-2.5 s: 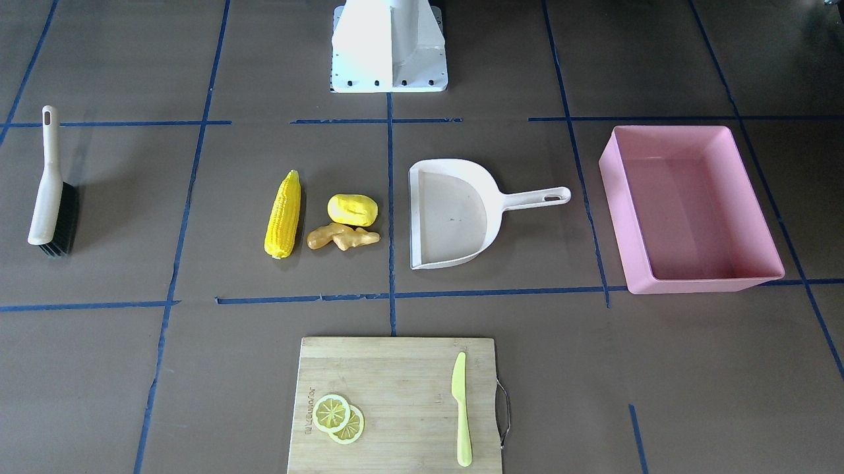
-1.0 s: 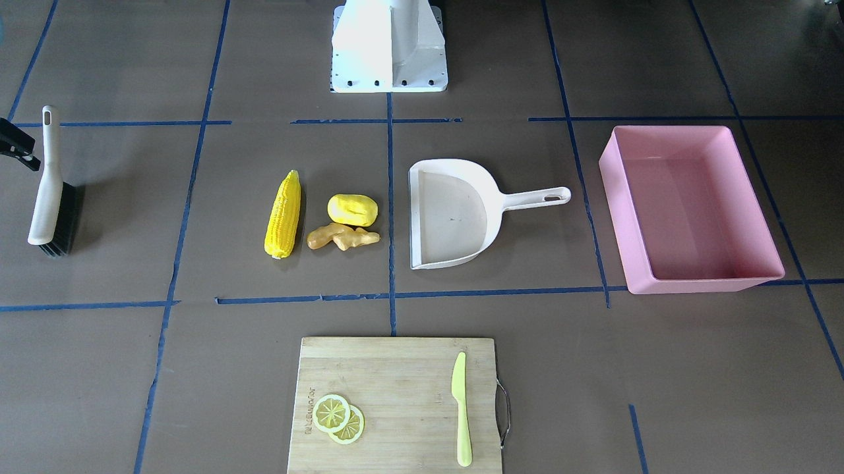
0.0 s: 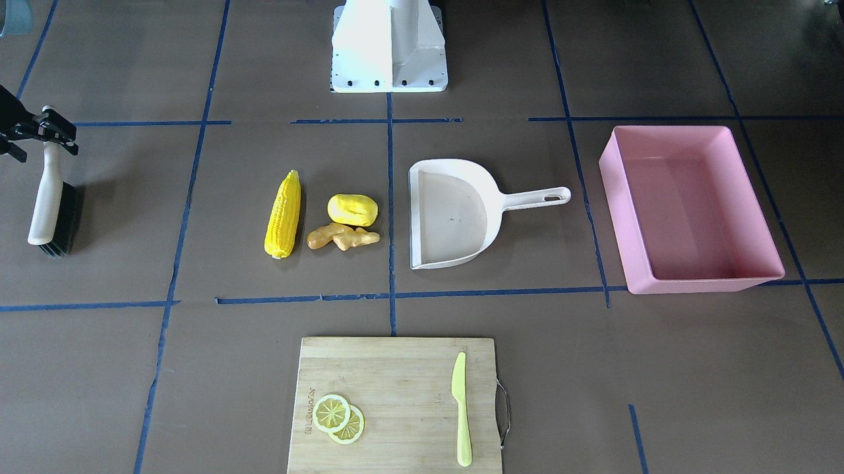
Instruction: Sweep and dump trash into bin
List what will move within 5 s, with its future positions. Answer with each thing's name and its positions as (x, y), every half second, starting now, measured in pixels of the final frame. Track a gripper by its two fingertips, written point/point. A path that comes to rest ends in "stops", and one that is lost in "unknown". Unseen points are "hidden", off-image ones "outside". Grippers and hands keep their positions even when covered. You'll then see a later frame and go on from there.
robot's left gripper: outside outside outside outside outside outside outside/(829, 190) (794, 239)/(744, 202) (676, 241)/(642, 196) (581, 219)/(562, 174) (530, 199)/(520, 155)
robot's right gripper: (77, 153)/(30, 159) (82, 154)/(41, 159) (70, 158)/(57, 159) stops

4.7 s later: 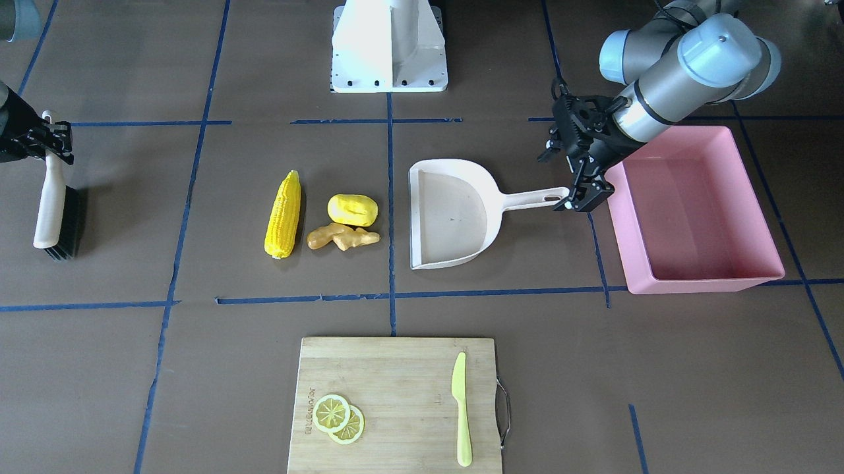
white dustpan: (464, 211) (464, 211) (464, 211) (464, 211) (464, 211) (464, 211) (464, 211) (464, 211) (466, 215) (470, 228) (459, 221)
robot's left gripper: (555, 209)/(541, 164) (526, 199)/(517, 155) (532, 212)/(525, 169) (534, 220)/(527, 178) (529, 220)/(523, 179) (530, 224)/(523, 184) (529, 222)/(523, 190) (525, 213)/(523, 199) (532, 221)/(530, 206) (539, 227)/(535, 213) (529, 220)/(525, 206)

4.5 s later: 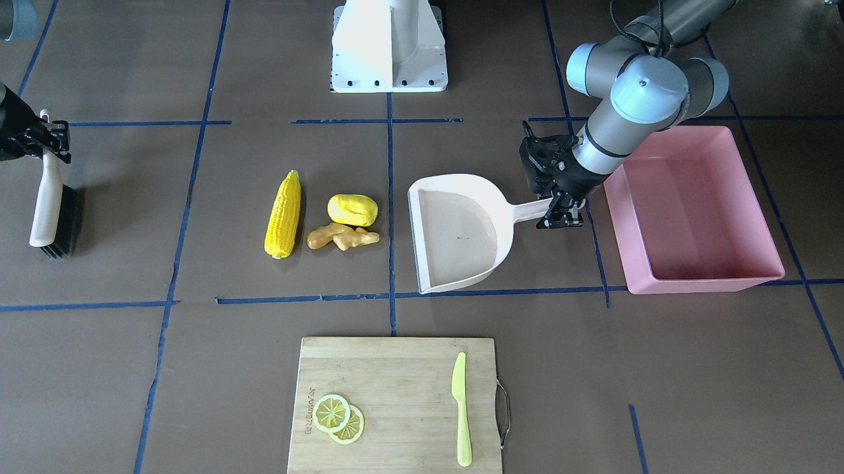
white hand brush with black bristles: (51, 199) (51, 199) (53, 200) (59, 203) (64, 206) (105, 212) (159, 213) (202, 204) (245, 195) (277, 191) (297, 193)
white dustpan: (470, 229) (458, 220) (451, 216) (452, 219) stops
yellow corn cob: (282, 216) (282, 216) (282, 216) (282, 216) (282, 216) (282, 216) (284, 216) (286, 216) (289, 216) (299, 217) (318, 219)
ginger root: (343, 237) (343, 237) (343, 237) (343, 237) (343, 237) (343, 237) (343, 237) (343, 237) (343, 237) (350, 237) (364, 238)
robot's left gripper: (539, 227)/(535, 212) (527, 220)/(524, 206) (515, 215)/(512, 201) stops
robot's right gripper: (71, 160)/(58, 162) (71, 160)/(58, 162) (72, 160)/(59, 162) (72, 161)/(60, 163) (76, 163)/(64, 164) (126, 175)/(114, 176) (193, 176)/(182, 176) (250, 168)/(238, 168) (282, 160)/(270, 159) (300, 158)/(289, 157) (320, 159)/(309, 158)

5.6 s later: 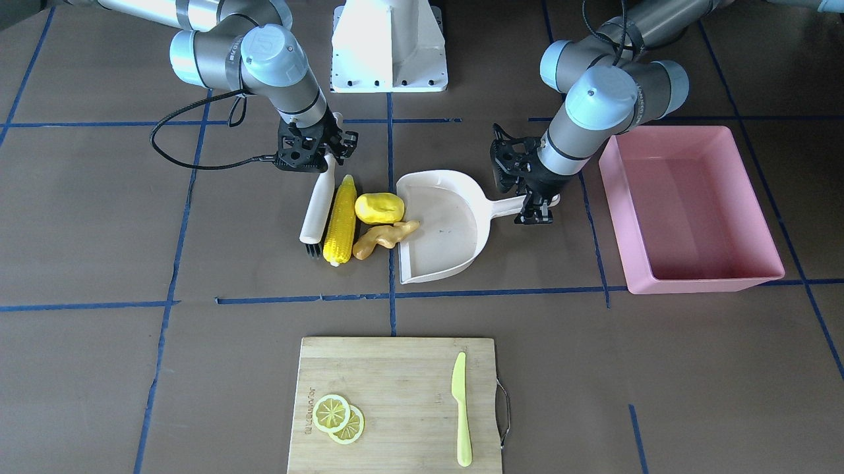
white hand brush with black bristles: (320, 198) (331, 194) (340, 192) (347, 192) (353, 192) (365, 194) (378, 195) (391, 194) (404, 193) (415, 191) (416, 187)
yellow corn cob: (340, 221) (351, 223) (359, 224) (366, 225) (371, 226) (384, 229) (397, 233) (408, 236) (418, 240) stops
yellow lemon-like lump: (380, 208) (386, 208) (392, 208) (397, 209) (401, 209) (416, 211) (431, 212) (443, 211) (454, 209) stops
ginger root: (384, 237) (390, 238) (396, 239) (402, 242) (406, 244) (418, 253) (431, 261) (442, 255) (452, 249) stops
robot's right gripper: (343, 162)/(332, 161) (354, 157)/(343, 156) (363, 154)/(352, 154) (372, 156)/(360, 155) (375, 155)/(364, 154) (383, 153)/(371, 153) (399, 158)/(387, 158) (410, 158)/(398, 158) (421, 157)/(409, 158) (428, 151)/(417, 152) (429, 148)/(417, 150)

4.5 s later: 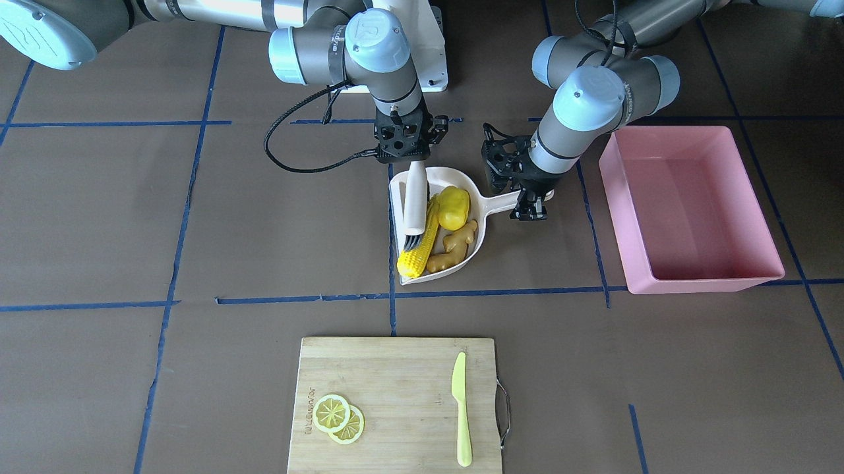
white hand brush with black bristles: (415, 191) (416, 187) (417, 182) (413, 179) (399, 177) (356, 174) (335, 180) (327, 183) stops
white dustpan: (447, 221) (447, 221) (447, 221) (447, 221) (446, 221) (446, 221) (445, 216) (462, 211) (489, 206) (515, 200) (574, 205)
yellow corn cob: (419, 238) (418, 238) (417, 237) (417, 236) (417, 236) (417, 235) (415, 231) (433, 226) (460, 221) (487, 216) (542, 219)
yellow lemon-like lump: (452, 208) (452, 208) (452, 207) (452, 207) (451, 207) (451, 206) (450, 202) (468, 196) (496, 190) (523, 183) (581, 189)
ginger root: (454, 248) (453, 247) (453, 246) (452, 246) (452, 246) (452, 246) (450, 242) (470, 239) (499, 237) (528, 235) (586, 238)
robot's left gripper: (513, 216)/(509, 202) (512, 216)/(509, 202) (512, 216)/(509, 202) (511, 216)/(508, 202) (510, 215)/(507, 201) (511, 215)/(507, 201) (512, 213)/(508, 199) (508, 201)/(504, 187) (529, 193)/(525, 178) (588, 200)/(581, 184) (654, 218)/(648, 200)
robot's right gripper: (429, 151)/(417, 152) (429, 148)/(417, 149) (429, 143)/(417, 145) (429, 137)/(417, 139) (415, 137)/(402, 138) (368, 134)/(355, 135) (339, 141)/(327, 141) (335, 146)/(323, 146) stops

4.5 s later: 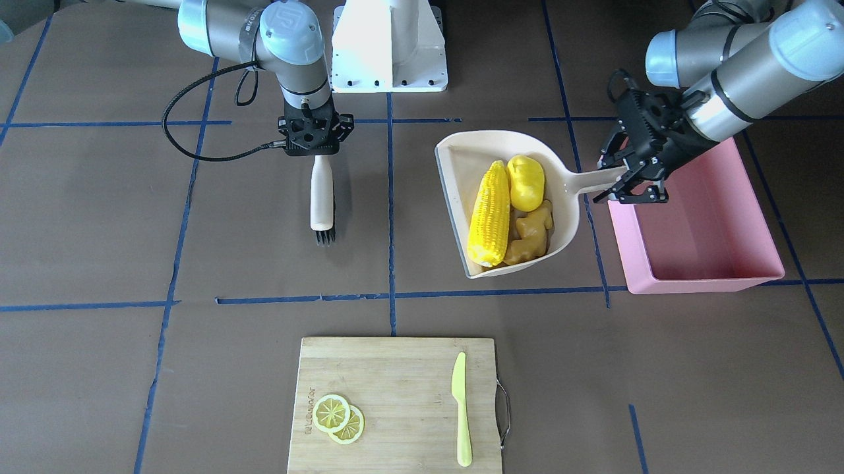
white dustpan: (517, 200) (578, 205) (640, 210) (692, 212) (718, 209) (744, 206) (762, 207) (771, 212) (780, 208) (789, 205) (793, 201)
yellow corn cob: (489, 216) (546, 219) (603, 223) (653, 224) (679, 219) (706, 214) (697, 213) (660, 216) (657, 226) (653, 237) (650, 246)
yellow lemon-like lump: (525, 183) (585, 190) (646, 196) (697, 200) (723, 196) (748, 192) (764, 192) (763, 196) (720, 190) (677, 185) (638, 180)
ginger root: (530, 234) (590, 239) (649, 243) (701, 245) (729, 240) (756, 235) (774, 235) (776, 237) (738, 228) (700, 219) (666, 211)
robot's left gripper: (593, 201)/(587, 185) (659, 219)/(653, 202) (725, 229)/(718, 212) (784, 228)/(777, 211) (818, 217)/(812, 202) (842, 208)/(835, 193) outside/(840, 196) outside outside outside outside

